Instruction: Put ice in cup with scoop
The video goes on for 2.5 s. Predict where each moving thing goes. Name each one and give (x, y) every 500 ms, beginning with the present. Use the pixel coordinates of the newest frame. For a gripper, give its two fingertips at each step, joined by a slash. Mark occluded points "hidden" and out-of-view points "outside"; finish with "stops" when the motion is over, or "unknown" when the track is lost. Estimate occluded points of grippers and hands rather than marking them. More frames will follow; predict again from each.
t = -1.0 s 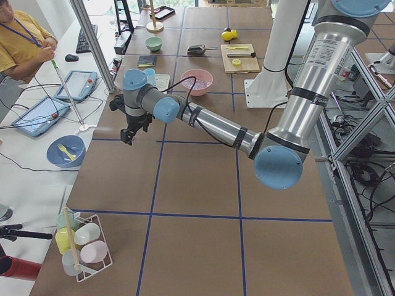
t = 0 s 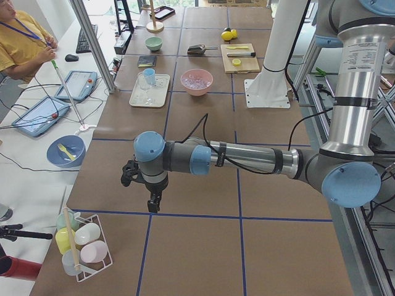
robot's left gripper: (157, 209)/(163, 187) (161, 211)/(167, 189) (161, 210)/(167, 189) (167, 214)/(172, 192) stops

